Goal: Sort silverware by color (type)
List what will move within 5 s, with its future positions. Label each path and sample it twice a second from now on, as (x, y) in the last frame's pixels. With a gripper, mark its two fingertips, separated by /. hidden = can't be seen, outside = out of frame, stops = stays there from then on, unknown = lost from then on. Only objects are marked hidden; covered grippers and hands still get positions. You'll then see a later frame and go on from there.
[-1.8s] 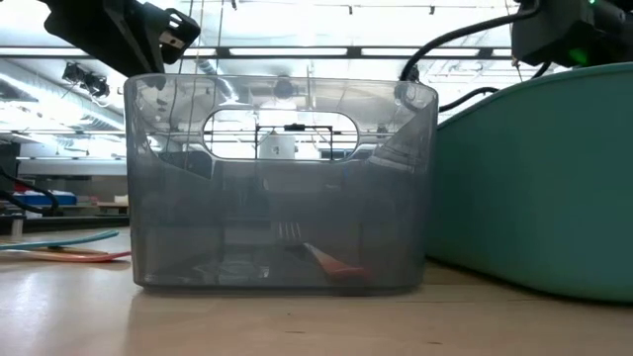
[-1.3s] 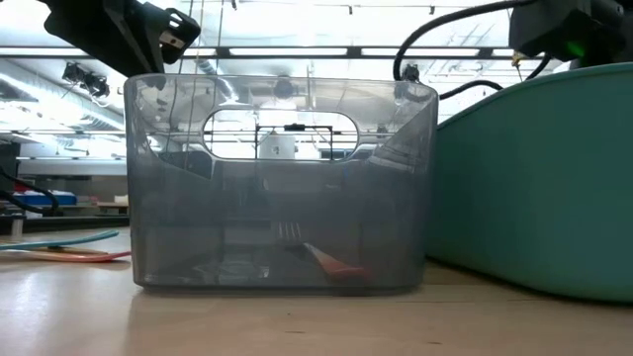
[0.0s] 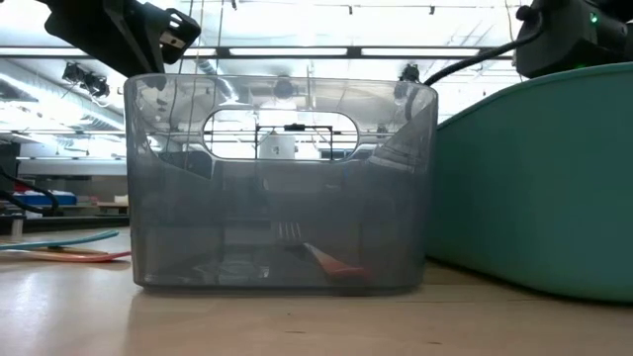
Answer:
orange-handled metal fork: hidden hidden hidden hidden (429, 76) (377, 56) (339, 54) (311, 54) (290, 55) (286, 72) (309, 113)
robot's left gripper: (163, 87)/(154, 85) (163, 87)/(154, 85) (163, 87)/(154, 85) (181, 77)/(173, 75) (234, 30)/(230, 27) (206, 14)/(200, 9) (201, 21)/(195, 17) (194, 24)/(187, 20) outside outside outside
robot's right gripper: (591, 251)/(600, 251) (572, 246)/(578, 247) (566, 238)/(567, 238) (495, 157)/(496, 158) (416, 74)/(417, 75) (367, 52)/(367, 54) (336, 54)/(337, 56) (285, 37)/(286, 39) (274, 30)/(275, 32) (266, 84)/(268, 87) (292, 138)/(293, 141)

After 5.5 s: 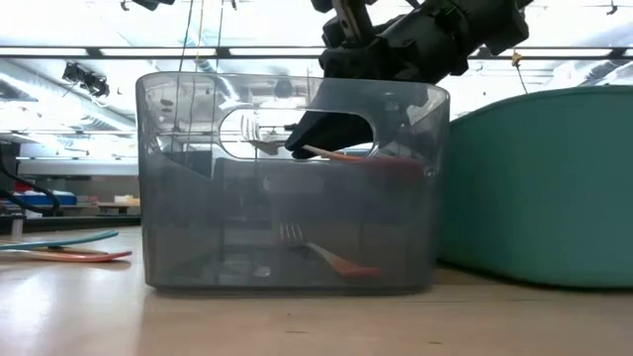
orange-handled metal fork: (331, 153) (330, 185) (328, 217) (326, 248) stops
robot's left gripper: outside (169, 3)/outside (123, 40)/(113, 34) (80, 39)/(68, 30) (49, 86)/(37, 78) (10, 129)/outside (25, 106)/(13, 96) (9, 154)/outside (24, 167)/(14, 163) (11, 199)/outside outside
robot's right gripper: (293, 147)/(296, 153) (289, 144)/(297, 156) (293, 66)/(298, 80) (322, 61)/(324, 68) (315, 37)/(318, 42) (309, 38)/(312, 42) (312, 47)/(315, 50) (313, 48)/(315, 51) (314, 51)/(316, 54) (314, 51)/(316, 54) (318, 67)/(321, 69)

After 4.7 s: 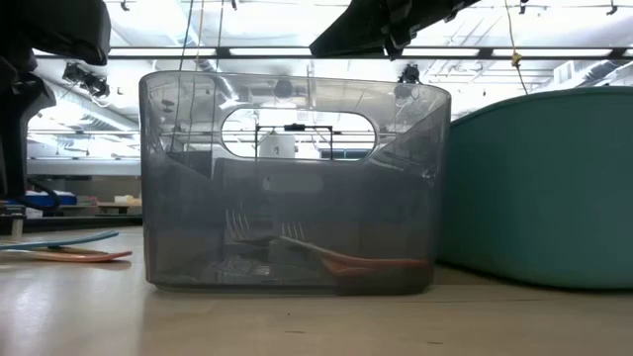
blue-handled utensil: (51, 243) (51, 243) (51, 243) (60, 247) (61, 239) (69, 181) (85, 130) (145, 116) (204, 118) (261, 121) (318, 125)
robot's left gripper: (10, 199)/outside outside outside outside outside outside (84, 131)/(84, 131) (143, 123)/(143, 123) (197, 112)/(197, 112) (255, 132)/(255, 133) (313, 134)/(312, 135)
robot's right gripper: (314, 51)/(316, 54) (317, 66)/(320, 69) (316, 65)/(319, 68) (316, 65)/(319, 68) (316, 65)/(320, 68) (316, 65)/(319, 68) (316, 65)/(319, 68) (315, 61)/(317, 65) (325, 50)/(327, 55) (358, 76)/(360, 82) (405, 97)/(408, 103)

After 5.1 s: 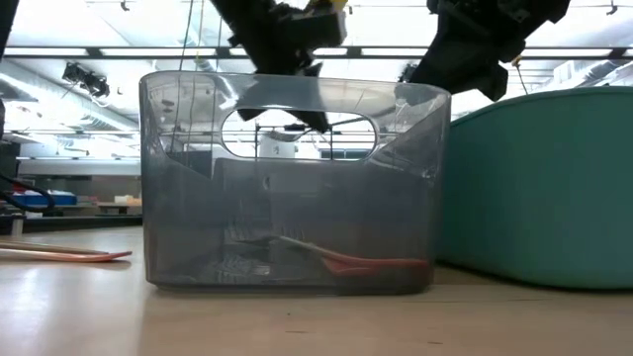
blue-handled utensil: (329, 126) (354, 123) hidden hidden hidden hidden hidden hidden hidden hidden hidden
robot's left gripper: (326, 128)/(326, 129) (362, 125)/(362, 125) (356, 182)/(356, 183) (356, 183)/(355, 185) (354, 140)/(352, 143) (257, 115)/(252, 114) (150, 112)/(138, 110) (117, 92)/(100, 90) (108, 79)/(85, 77) (31, 176)/(1, 178) outside
robot's right gripper: (405, 98)/(408, 104) (448, 90)/(451, 96) (447, 96)/(450, 101) (446, 96)/(449, 101) (446, 95)/(449, 100) (445, 94)/(448, 99) (441, 90)/(444, 95) (417, 83)/(420, 87) (404, 71)/(407, 76) (400, 72)/(402, 76) (398, 70)/(401, 74)

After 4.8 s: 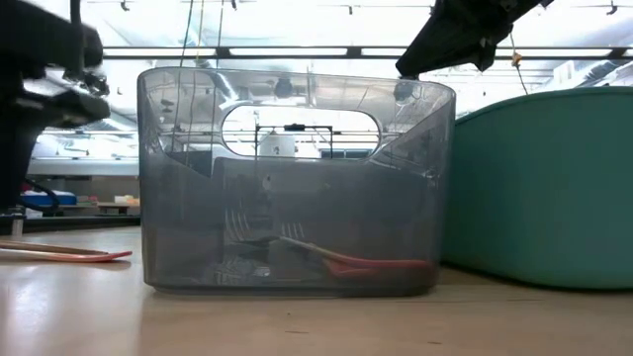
wooden fork: (47, 249) (47, 249) (43, 248) (38, 248) (38, 247) (43, 246) (82, 207) (131, 158) (177, 126) (222, 104) (261, 87)
robot's left gripper: (5, 211)/outside outside outside outside outside outside (8, 215)/(6, 215) (106, 169)/(105, 170) (168, 123)/(168, 124) (211, 113)/(211, 114) (246, 89)/(246, 90)
robot's right gripper: (399, 70)/(401, 74) (398, 69)/(401, 74) (398, 68)/(400, 73) (397, 68)/(400, 72) (397, 67)/(400, 72) (396, 68)/(399, 73) (395, 70)/(397, 75) (395, 70)/(397, 75) (395, 70)/(397, 75) (394, 69)/(397, 74) (355, 45)/(357, 53)

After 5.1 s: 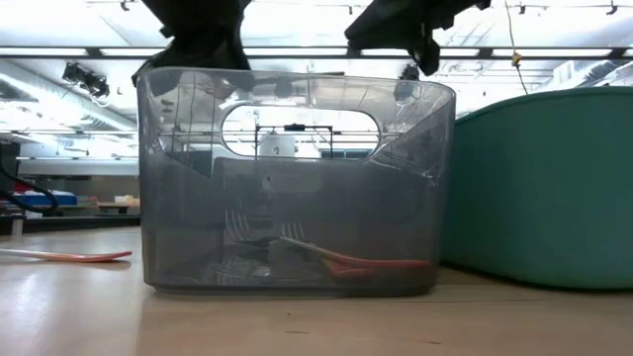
wooden fork: (268, 84) (320, 47) (339, 31) (342, 36) (355, 52) (371, 70) (447, 89) (502, 84) (554, 103) hidden hidden
robot's left gripper: (253, 86)/(252, 87) (298, 53)/(297, 54) (318, 33)/(318, 35) (320, 30)/(319, 31) (326, 12)/(320, 28) (298, 20)/(290, 34) (257, 70)/(246, 81) (246, 97)/(237, 107) stops
robot's right gripper: (348, 39)/(350, 48) (335, 21)/(339, 44) (331, 25)/(335, 45) (333, 33)/(334, 39) (332, 40)/(332, 44) (364, 75)/(366, 79) (436, 98)/(438, 103) (499, 93)/(502, 98) (550, 108)/(555, 113) (530, 140)/(535, 146) (512, 156)/(523, 168)

